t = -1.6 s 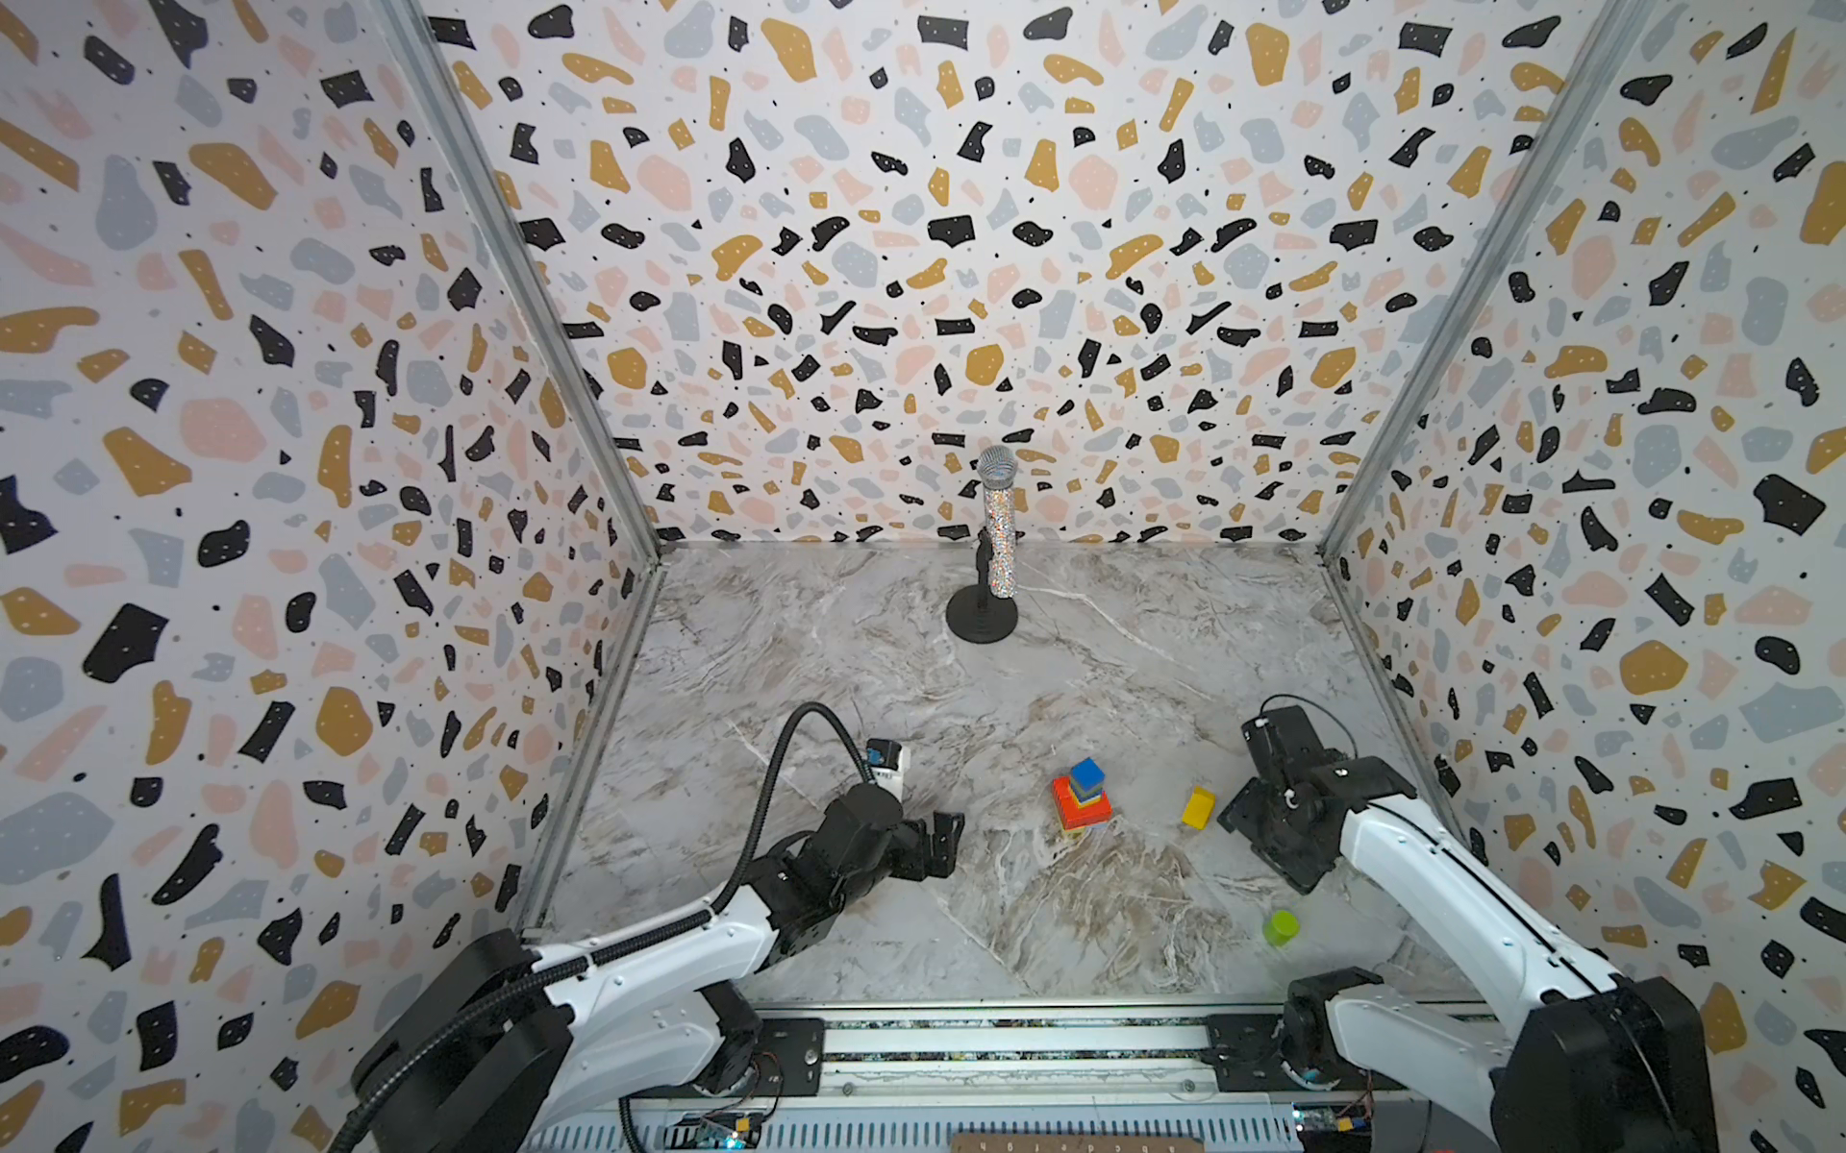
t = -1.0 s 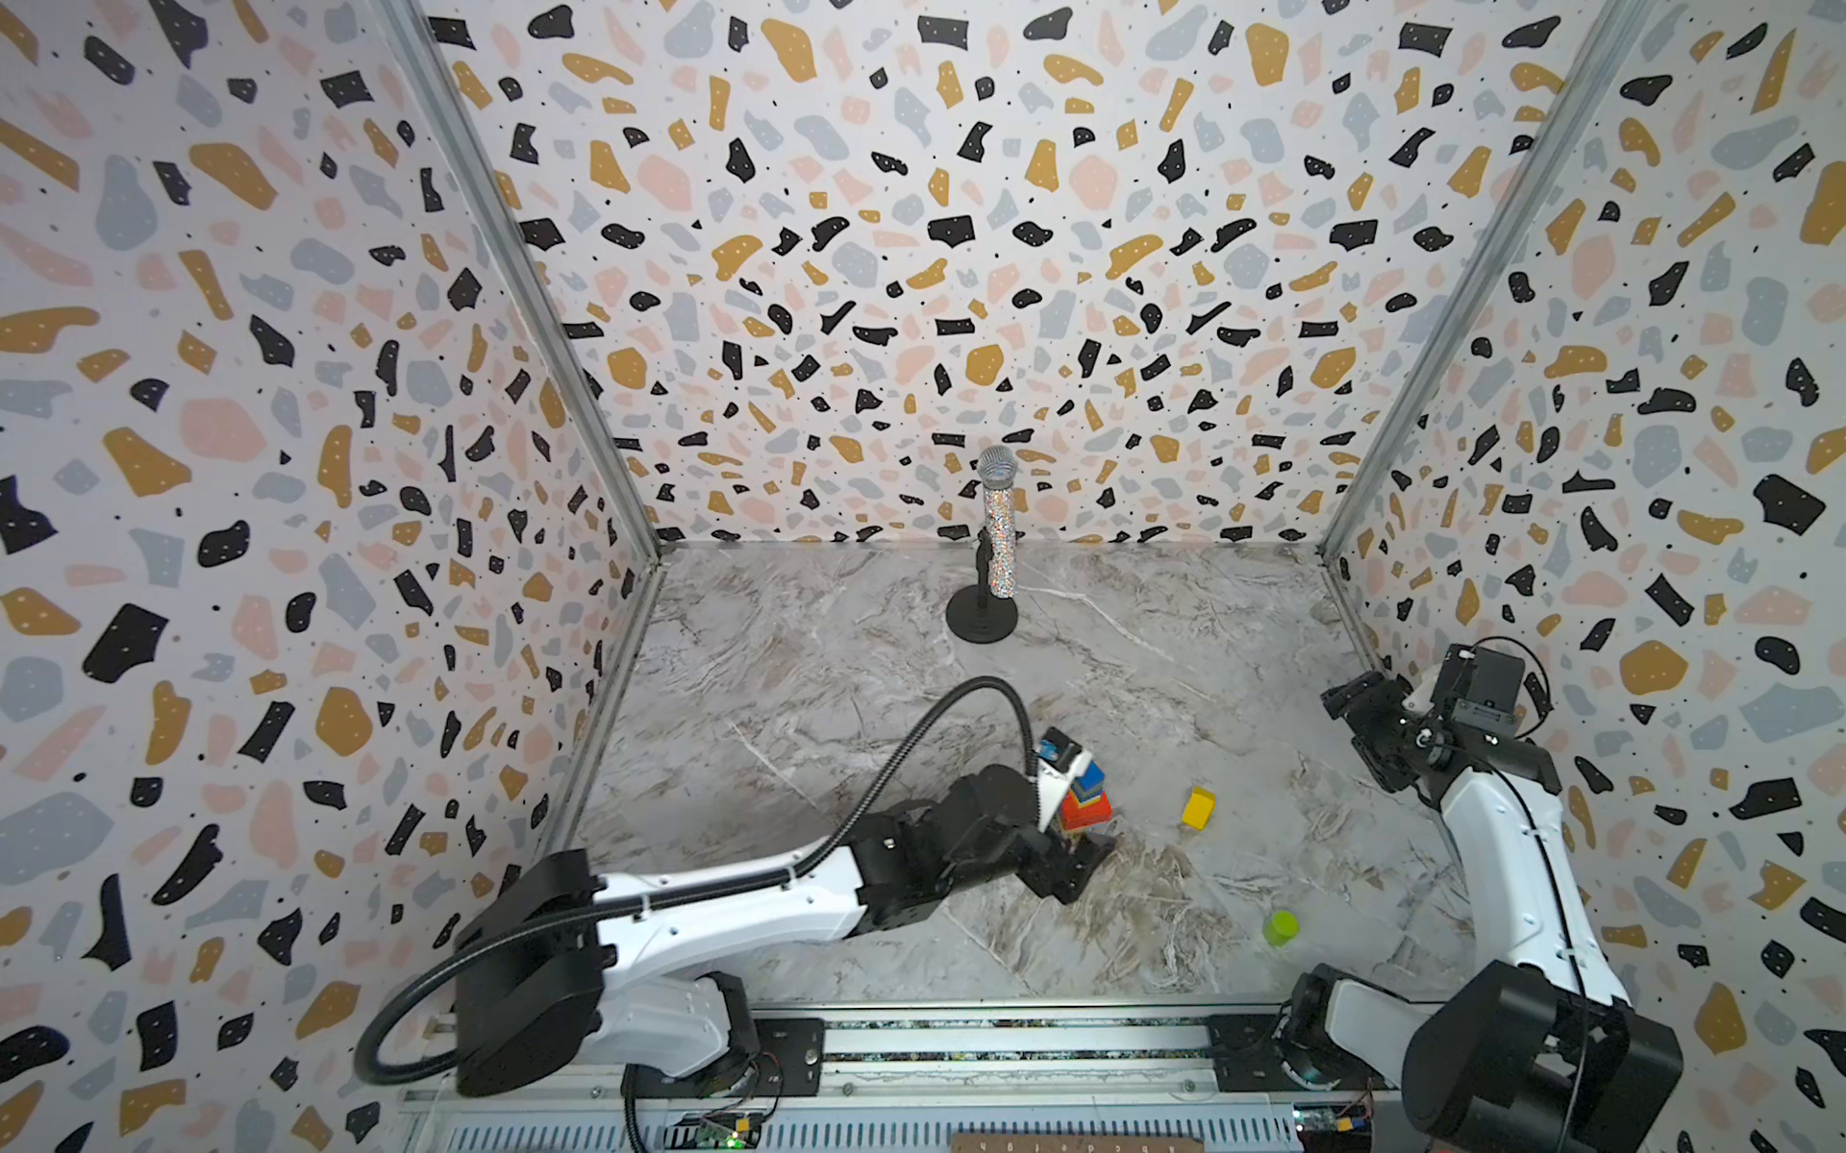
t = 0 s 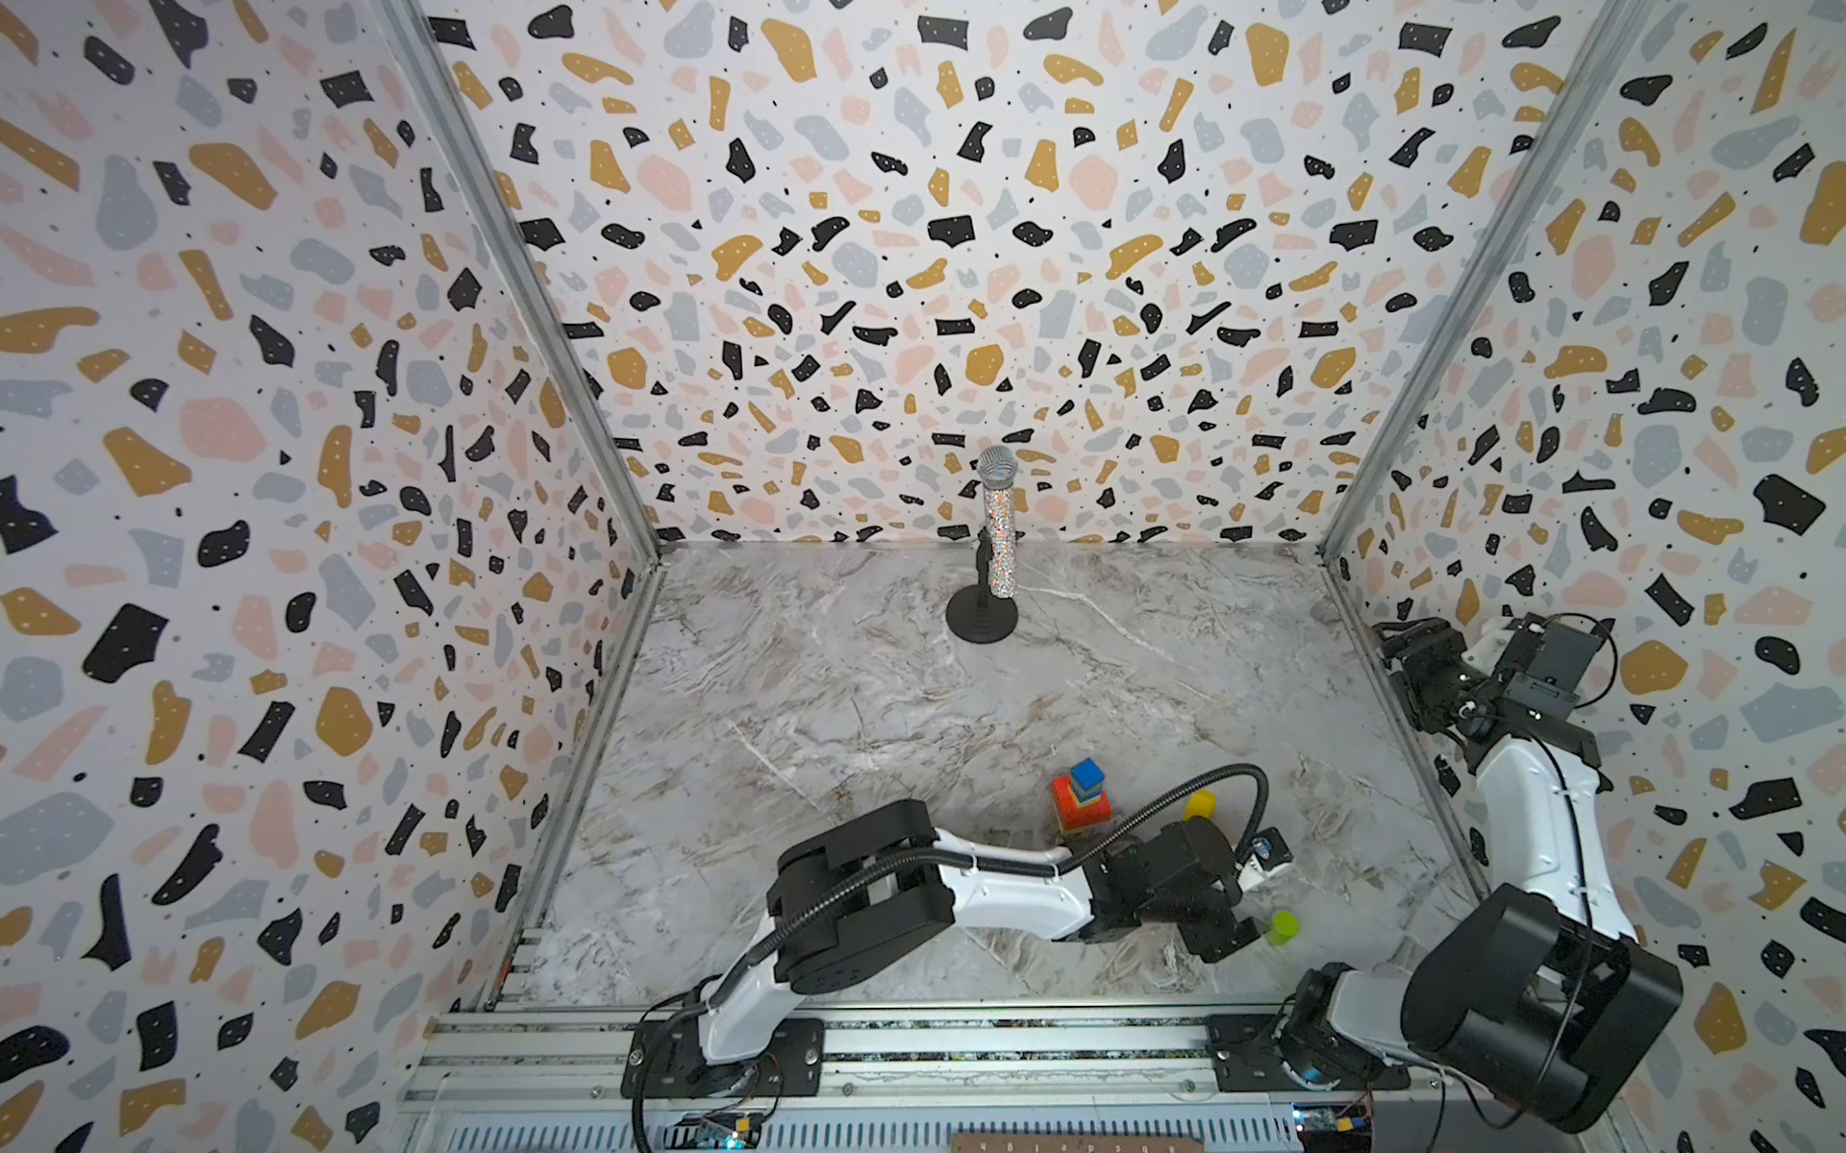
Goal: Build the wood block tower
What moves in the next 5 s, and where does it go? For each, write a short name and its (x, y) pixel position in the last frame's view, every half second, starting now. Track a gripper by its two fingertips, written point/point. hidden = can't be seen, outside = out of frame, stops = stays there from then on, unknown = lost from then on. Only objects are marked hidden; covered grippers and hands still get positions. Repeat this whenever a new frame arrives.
robot's left gripper: (1238, 870)/(1267, 930) (1271, 888)/(1297, 944) (1273, 908)/(1290, 944) (1274, 902)/(1292, 937) (1289, 901)/(1300, 923) (1260, 897)/(1270, 917) (1214, 785)/(1226, 804) (1115, 685)/(1130, 702) (1087, 740)/(1101, 755) stops
robot's right gripper: (1378, 626)/(1392, 672) (1368, 615)/(1384, 660) (1359, 612)/(1375, 655) (1348, 610)/(1365, 652) (1338, 610)/(1356, 650) (1337, 609)/(1355, 649) (1295, 636)/(1318, 677) (1233, 654)/(1263, 691) (1212, 657)/(1244, 690) stops

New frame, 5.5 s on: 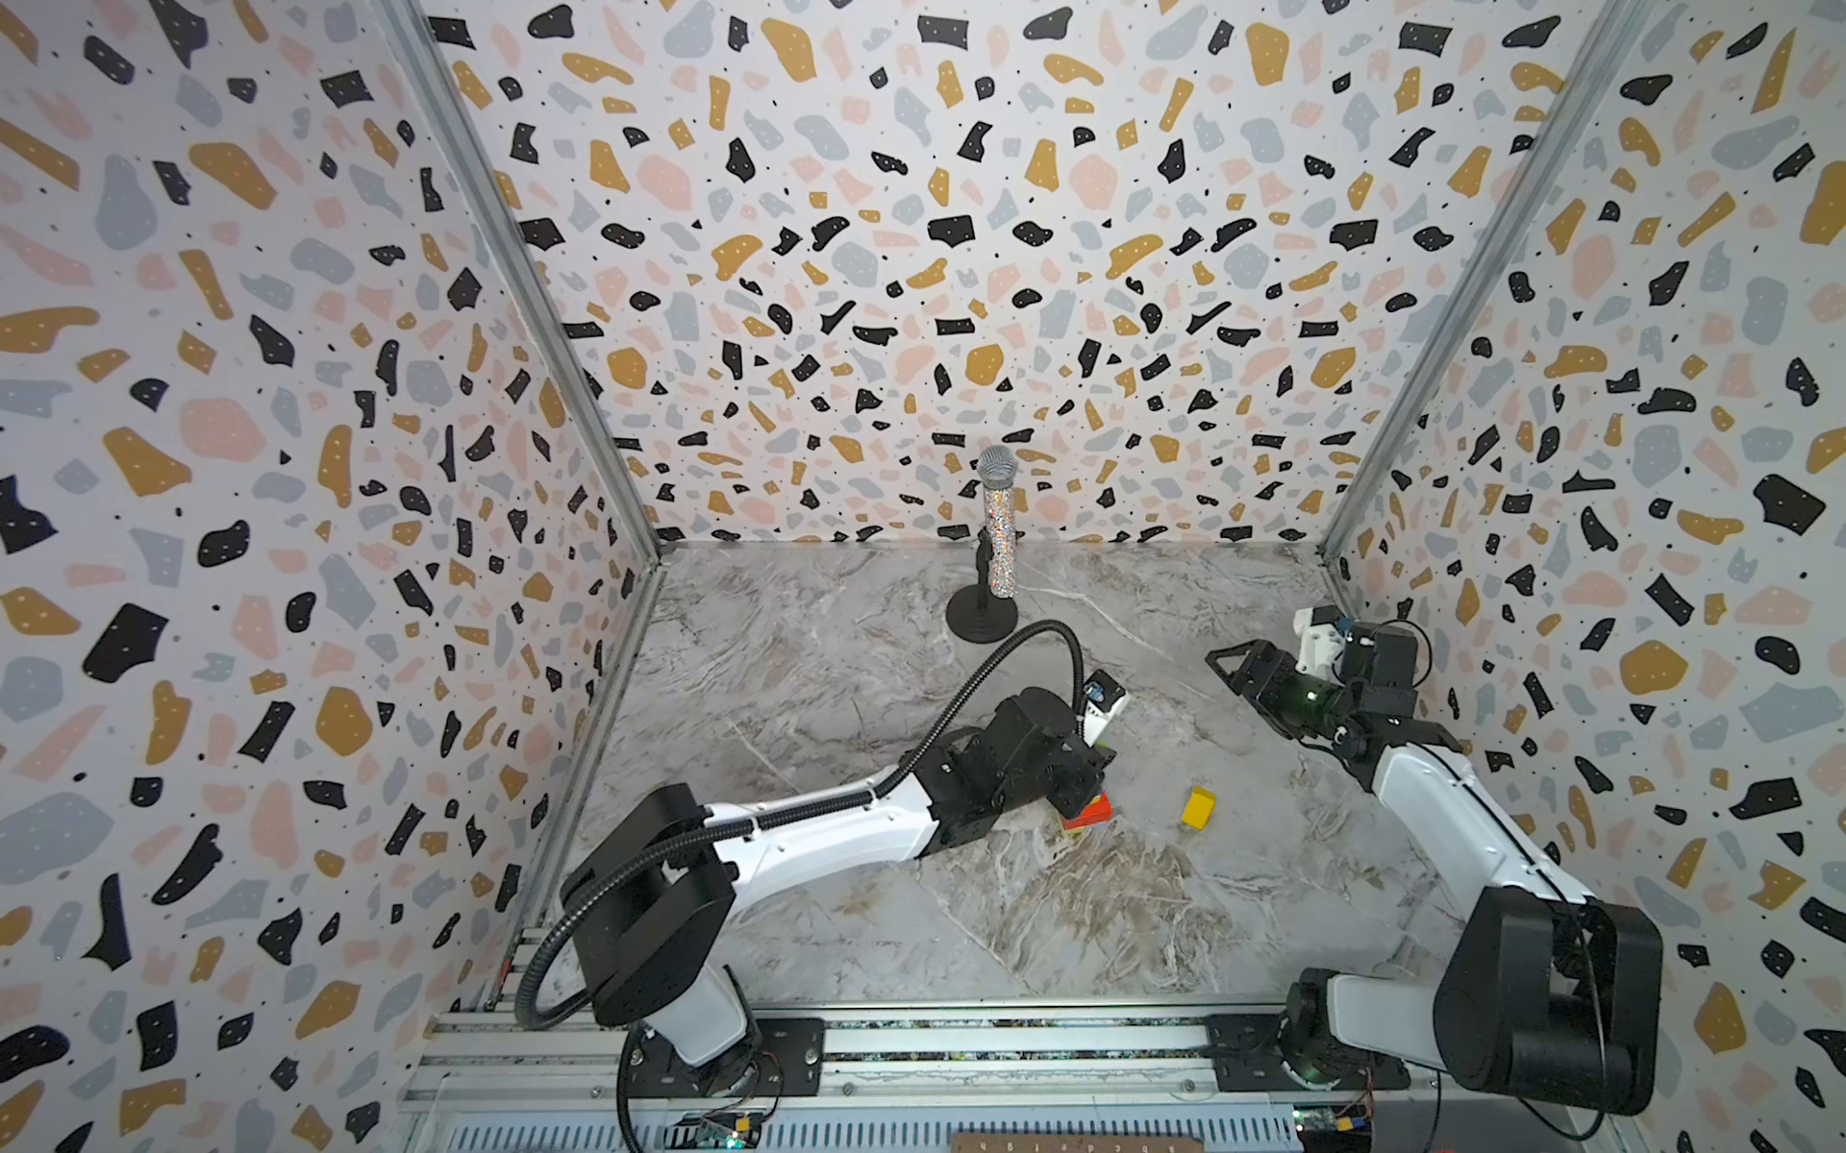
robot's left gripper: (1097, 739)/(1111, 753) (1096, 742)/(1110, 755) (1095, 746)/(1109, 759) (1095, 747)/(1109, 760) (1095, 750)/(1109, 763) (1093, 748)/(1107, 761) (1088, 743)/(1110, 763) (1071, 724)/(1128, 775) (974, 702)/(1050, 732) (885, 780)/(960, 795) (864, 792)/(939, 805)
robot's right gripper: (1208, 657)/(1240, 688) (1207, 657)/(1239, 688) (1207, 657)/(1239, 688) (1206, 658)/(1237, 687) (1208, 656)/(1237, 685) (1207, 656)/(1236, 684) (1206, 657)/(1235, 684) (1205, 658)/(1234, 684) (1204, 682)/(1241, 702) (1212, 768)/(1251, 784) (1199, 789)/(1236, 805)

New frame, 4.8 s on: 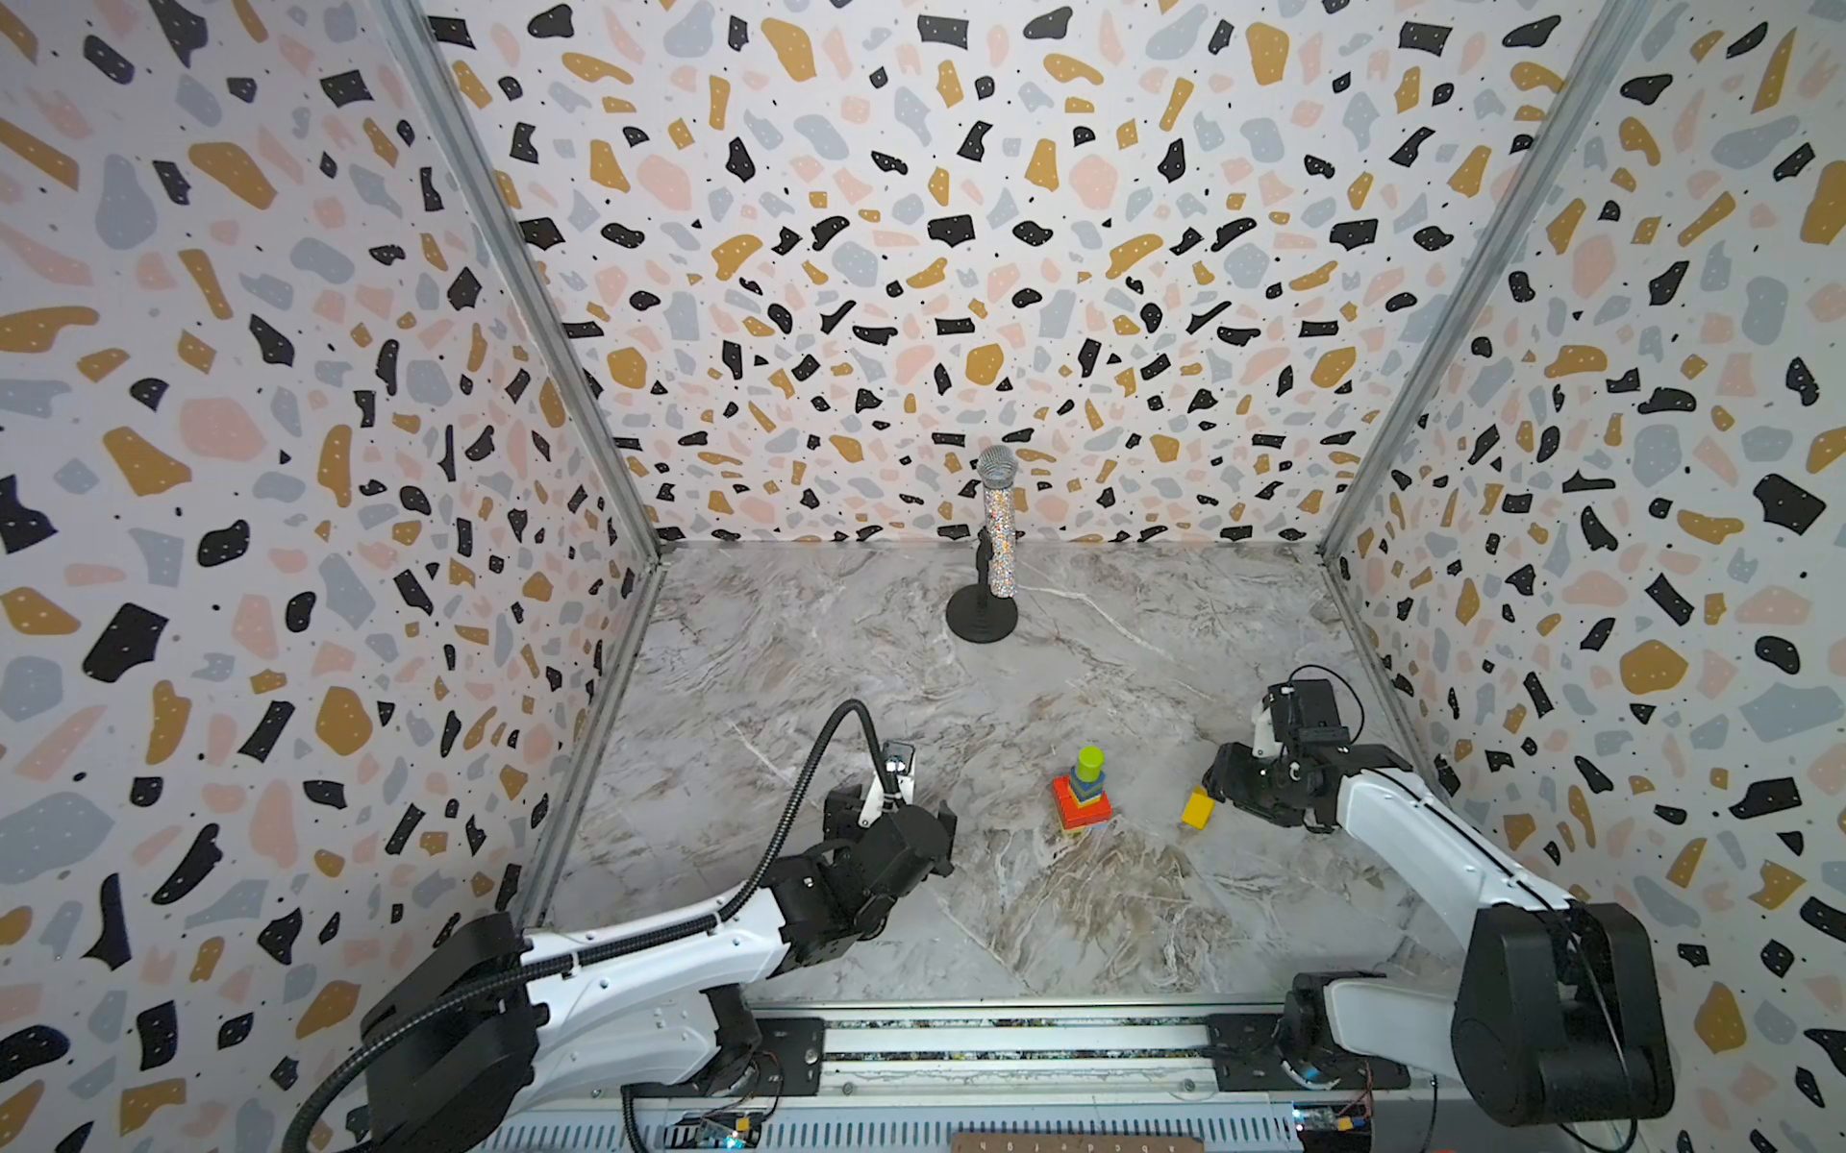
yellow block: (1197, 810) (1197, 810) (1197, 810) (1197, 810) (1194, 808) (1191, 806) (1189, 787) (1167, 731) (1126, 727) (1105, 744) (1097, 754)
robot's right gripper: (1203, 782)/(1241, 798) (1194, 789)/(1230, 803) (1192, 785)/(1228, 799) (1181, 791)/(1213, 801) (1182, 785)/(1211, 792) (1177, 796)/(1206, 798) (1181, 791)/(1204, 791) (1165, 702)/(1188, 701) (1107, 717)/(1129, 709) (1091, 738)/(1113, 729) (1082, 747)/(1103, 737)

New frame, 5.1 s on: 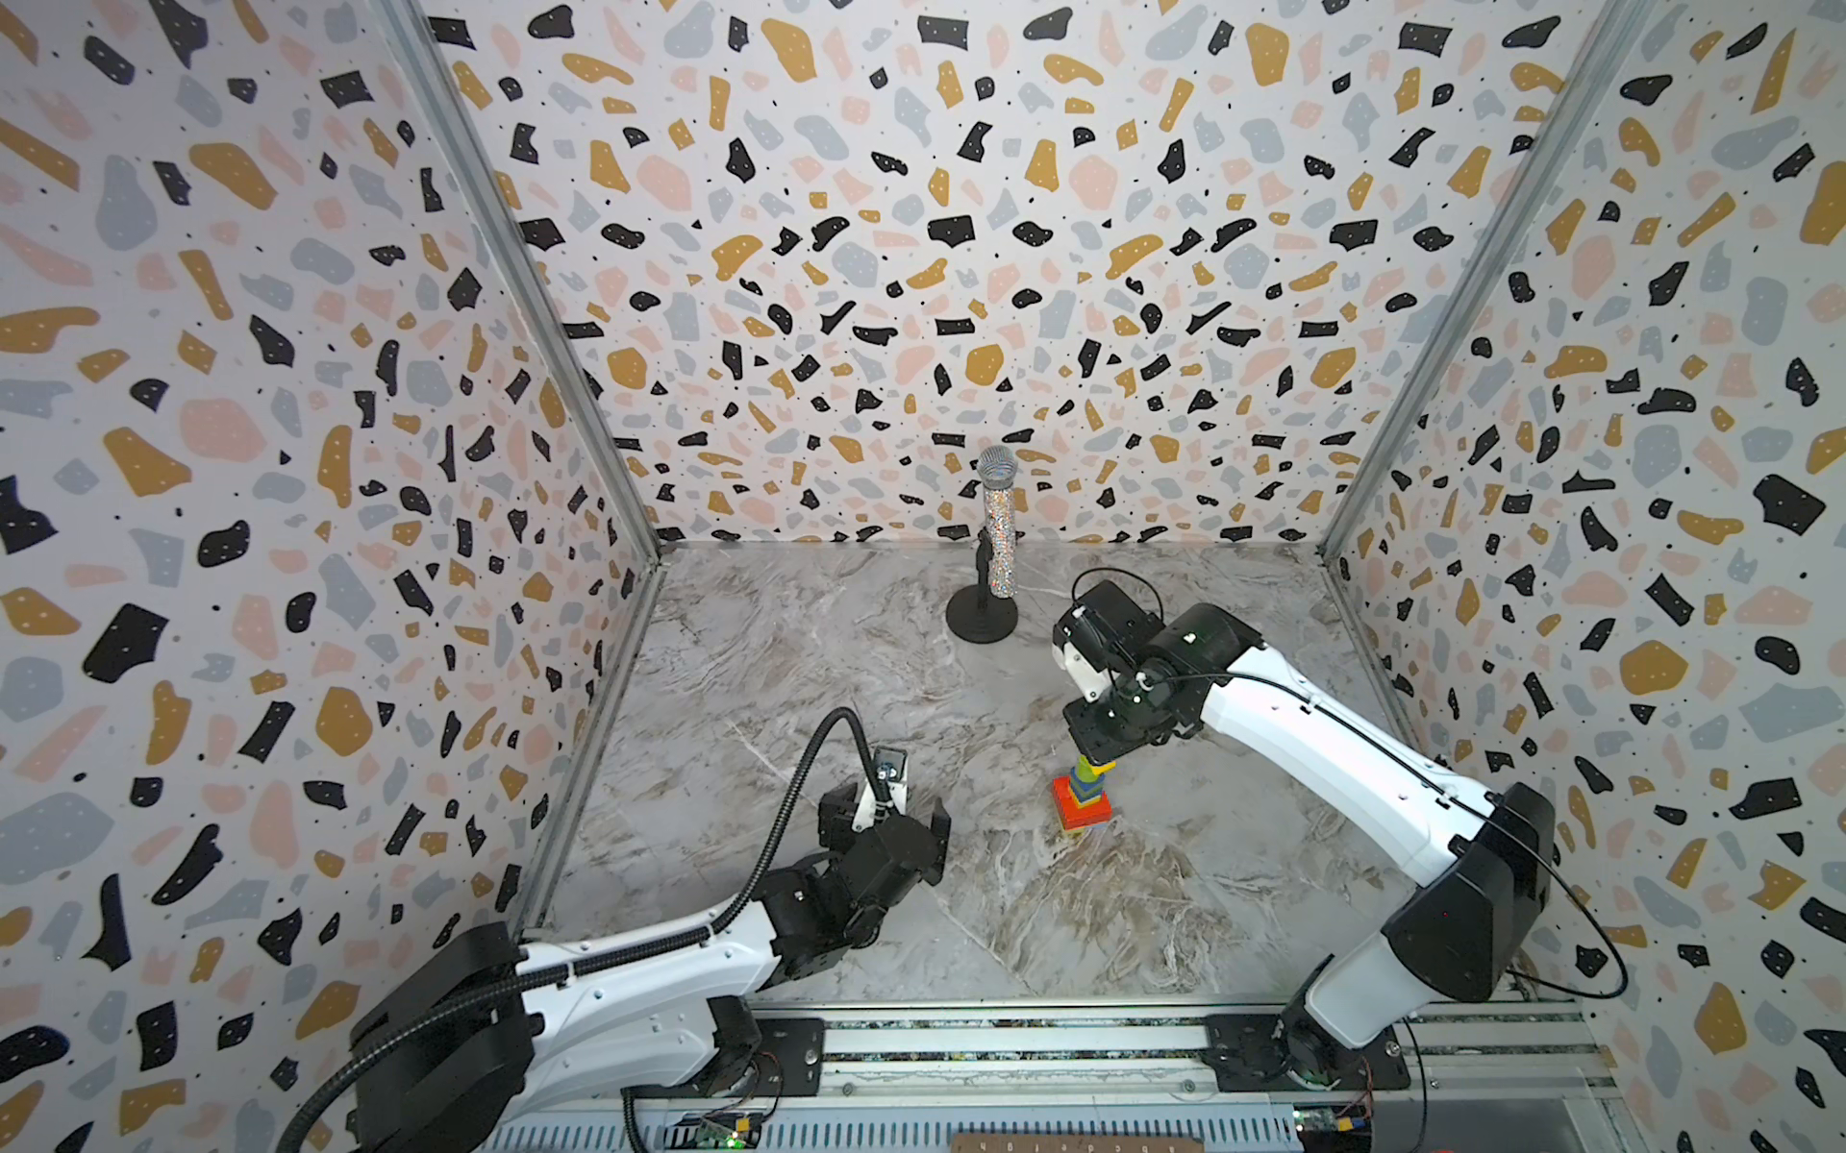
robot's left gripper: (862, 788)/(937, 800) (862, 788)/(937, 800) (862, 788)/(937, 800) (862, 787)/(937, 799) (862, 787)/(937, 799) (862, 787)/(937, 799) (862, 787)/(937, 799) (845, 782)/(922, 788) (783, 719)/(867, 696) (670, 722)/(745, 679) (670, 717)/(745, 692)
robot's right gripper: (1082, 748)/(1103, 738) (1083, 754)/(1105, 744) (1081, 756)/(1103, 745) (1081, 755)/(1103, 745) (1081, 753)/(1103, 743) (1079, 751)/(1104, 740) (1079, 749)/(1109, 736) (1118, 668)/(1160, 657) (1186, 664)/(1267, 659) (1229, 708)/(1307, 722) (1237, 721)/(1316, 737)

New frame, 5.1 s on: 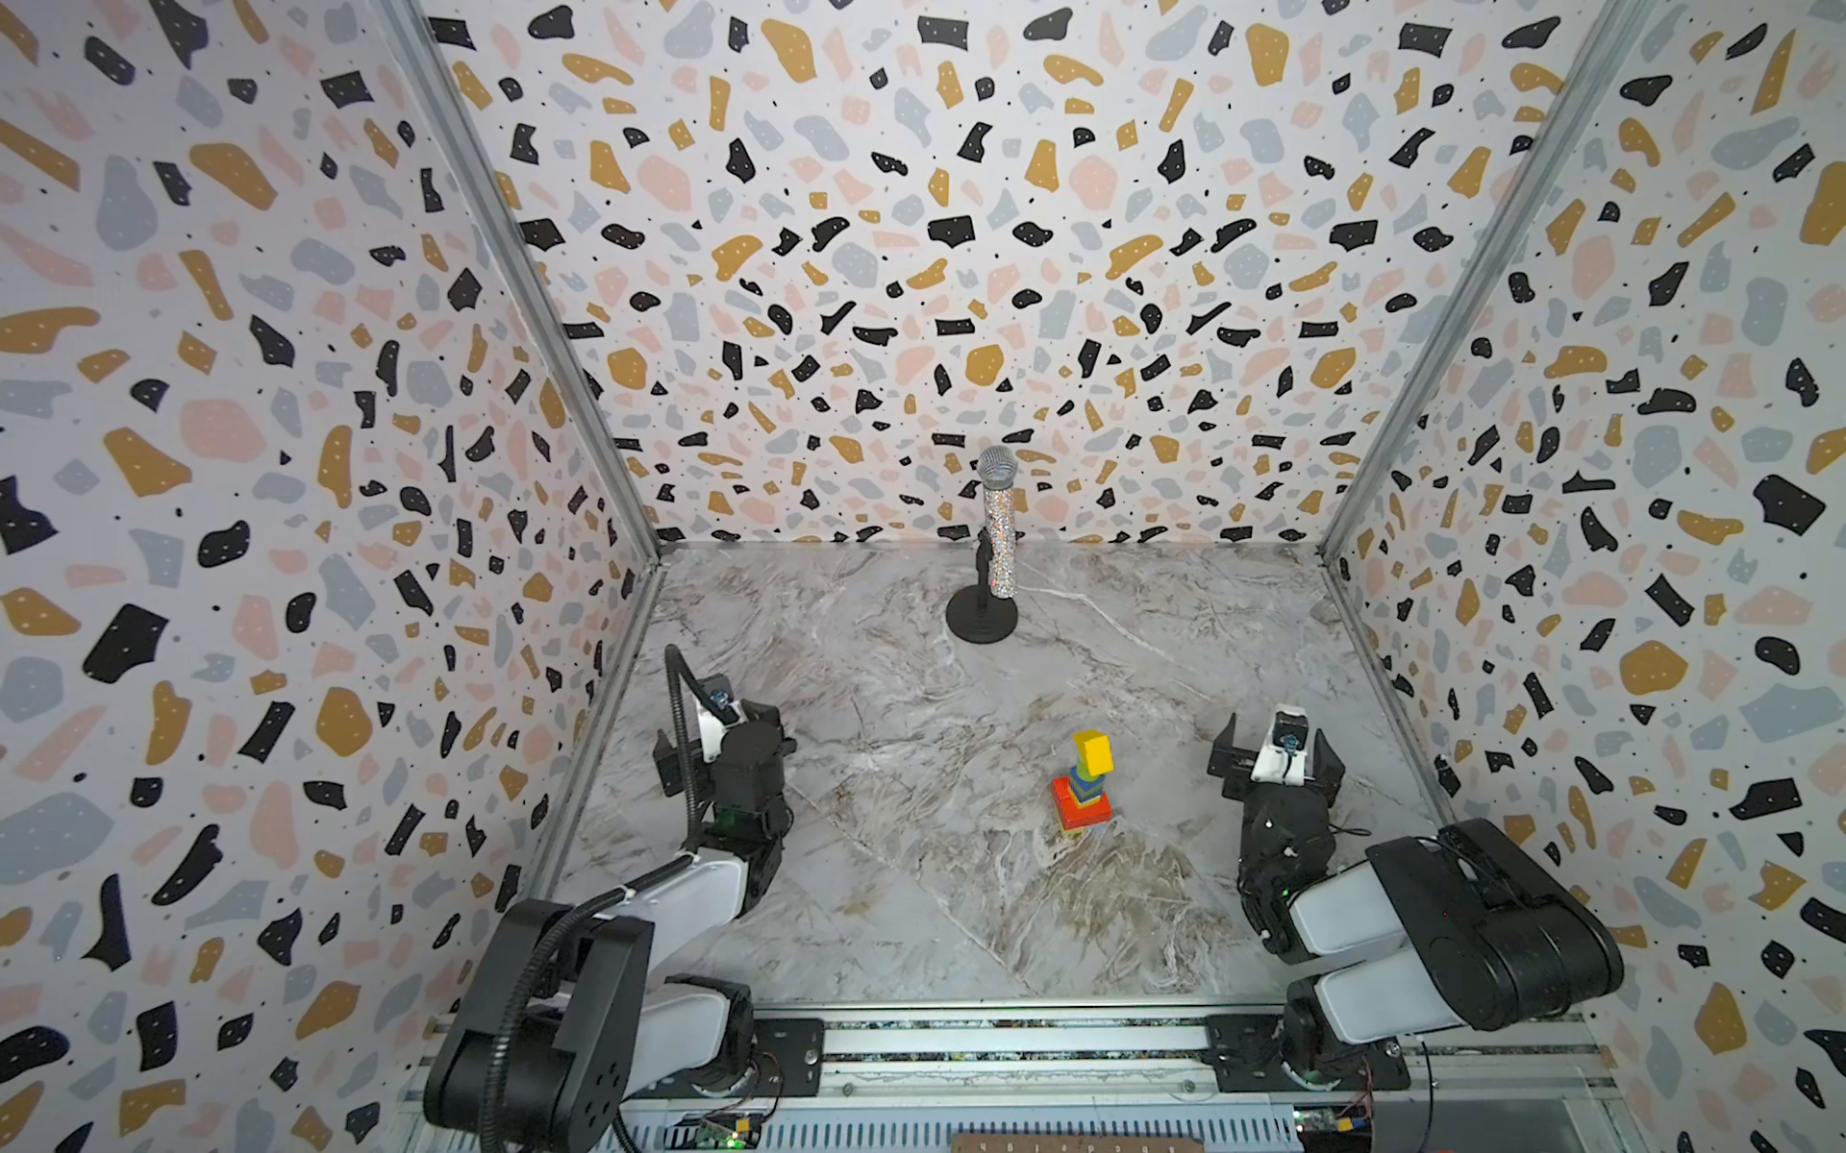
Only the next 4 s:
robot's left gripper: (664, 728)/(738, 701) (680, 730)/(755, 707) (725, 643)/(792, 639) (701, 705)/(775, 695) (689, 723)/(764, 707) stops
robot's right gripper: (1237, 716)/(1317, 732) (1201, 734)/(1279, 732) (1217, 696)/(1292, 699) stops

